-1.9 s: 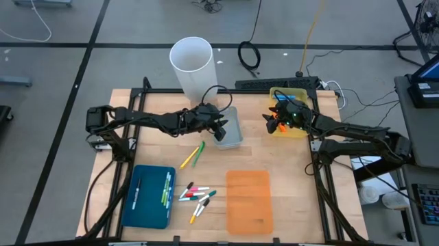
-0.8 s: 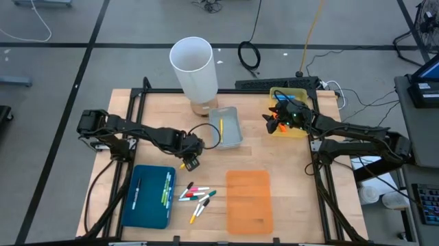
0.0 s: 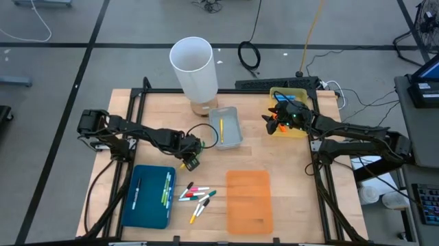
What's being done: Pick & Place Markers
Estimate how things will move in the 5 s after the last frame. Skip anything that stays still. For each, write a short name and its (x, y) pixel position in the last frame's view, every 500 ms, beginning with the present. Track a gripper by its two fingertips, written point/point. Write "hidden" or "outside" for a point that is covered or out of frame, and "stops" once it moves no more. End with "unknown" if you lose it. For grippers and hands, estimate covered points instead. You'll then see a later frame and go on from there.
yellow pen: (189, 157) (189, 157) (189, 156) (190, 152) (210, 137) (222, 120) (227, 130) stops
robot's left gripper: (189, 154)/(192, 159) (188, 153)/(193, 159) (187, 155)/(190, 159) (189, 155)/(190, 156) (211, 137)/(212, 138) (223, 119)/(224, 120) (223, 121)/(225, 123) (217, 143)/(218, 148) (197, 150)/(200, 157) (190, 154)/(195, 158) (198, 155)/(202, 160)

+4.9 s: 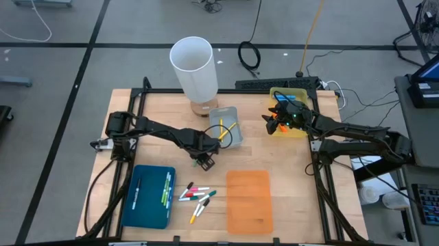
green pen: (200, 154) (200, 154) hidden (218, 126) (225, 125) (228, 128) stops
black and white pen: (136, 193) (136, 193) (136, 193) (136, 193) (136, 193) (136, 193) (136, 193) (136, 193) (136, 193) (135, 194) (148, 197)
robot's left gripper: (199, 155)/(203, 160) (196, 158)/(197, 159) (191, 152)/(191, 152) (213, 130)/(214, 131) (224, 128)/(225, 128) (222, 128)/(225, 132) (197, 162)/(198, 168) (192, 181)/(195, 187) (187, 180)/(191, 185) stops

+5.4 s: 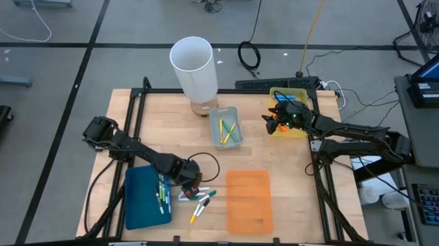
black-capped white marker: (185, 190) (185, 190) (185, 191) (184, 188) (208, 163) (231, 137) (236, 138) (237, 140) (237, 146) (239, 162) (242, 184)
robot's left gripper: (187, 181)/(191, 186) (188, 182)/(190, 188) (186, 183)/(188, 190) (187, 187)/(187, 188) (209, 163)/(209, 164) (234, 138)/(234, 140) (238, 140)/(238, 142) (239, 142)/(238, 144) (238, 137)/(238, 139) (211, 127)/(213, 138) (205, 136)/(209, 146)
robot's right gripper: (262, 115)/(268, 109) (262, 115)/(268, 109) (262, 115)/(268, 109) (262, 115)/(268, 109) (252, 123)/(255, 115) (240, 141)/(241, 130) (233, 142)/(233, 132) (230, 144)/(229, 137) (230, 145)/(230, 143) (234, 169)/(234, 168) (245, 201)/(244, 199)

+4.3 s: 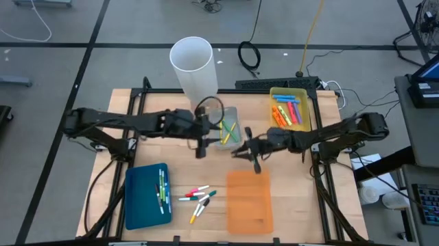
black-capped white marker: (237, 154) (241, 175) (244, 197) (246, 215) stops
pink-capped white marker: (200, 189) (200, 189) (200, 189) (200, 189) hidden hidden hidden (209, 177) (223, 179) (231, 178) (233, 180)
robot's left gripper: (223, 127)/(224, 137) (204, 130)/(208, 140) (206, 152)/(207, 162) (205, 178)/(205, 188) (200, 180)/(202, 190) (198, 184)/(200, 194) (198, 185)/(199, 190) (206, 177)/(207, 178) (228, 181)/(228, 183) (236, 177)/(236, 179) (239, 179)/(239, 181)
robot's right gripper: (231, 155)/(231, 154) (245, 194)/(244, 193) (247, 203)/(244, 196) (249, 203)/(245, 194) (247, 193)/(243, 183) (247, 193)/(243, 183) (247, 193)/(244, 183) (247, 193)/(244, 183) (240, 177)/(239, 167) (239, 184)/(237, 173) (237, 182)/(236, 176)

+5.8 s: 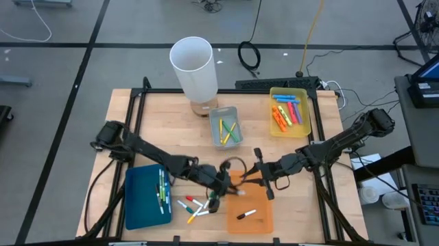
pink-capped white marker: (235, 192) (237, 198) stops
green-capped white marker: (186, 206) (186, 206) hidden hidden hidden hidden hidden (228, 174) (228, 172) (230, 169) (226, 165)
robot's left gripper: (239, 190)/(239, 192) (242, 186)/(240, 194) (194, 200)/(194, 208) (189, 210)/(188, 216) (191, 207)/(189, 213) (187, 203)/(187, 207) (207, 200)/(207, 202) (232, 175)/(231, 177) (232, 172)/(231, 174) (232, 170)/(232, 172) (230, 164)/(229, 165)
robot's right gripper: (241, 182)/(240, 179) (242, 182)/(242, 178) (243, 182)/(242, 178) (243, 182)/(242, 178) (243, 182)/(243, 178) (243, 182)/(243, 178) (243, 174)/(242, 170) (240, 171)/(240, 163) (234, 174)/(233, 163) (234, 174)/(232, 165) (234, 170)/(231, 161)

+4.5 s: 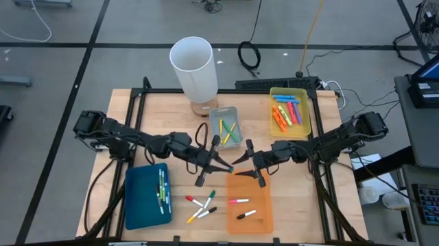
green-capped white marker: (230, 169) (226, 165) (223, 152) (220, 139) (222, 139) (223, 139) (224, 136) (233, 152) (248, 198) (244, 207) (242, 204)
robot's left gripper: (232, 170)/(232, 172) (230, 164)/(229, 165) (220, 144)/(219, 144) (225, 143)/(224, 143) (228, 146)/(227, 145) (228, 144)/(227, 143) (228, 145)/(229, 152) (221, 152)/(223, 163) (190, 131)/(192, 136) (204, 168)/(203, 175) (212, 189)/(212, 196)
robot's right gripper: (234, 174)/(232, 165) (234, 170)/(231, 161) (233, 148)/(232, 143) (226, 138)/(225, 134) (221, 140)/(218, 135) (219, 142)/(218, 140) (218, 138)/(217, 137) (225, 136)/(225, 134) (244, 200)/(243, 199) (239, 210)/(238, 205) (245, 213)/(242, 202)

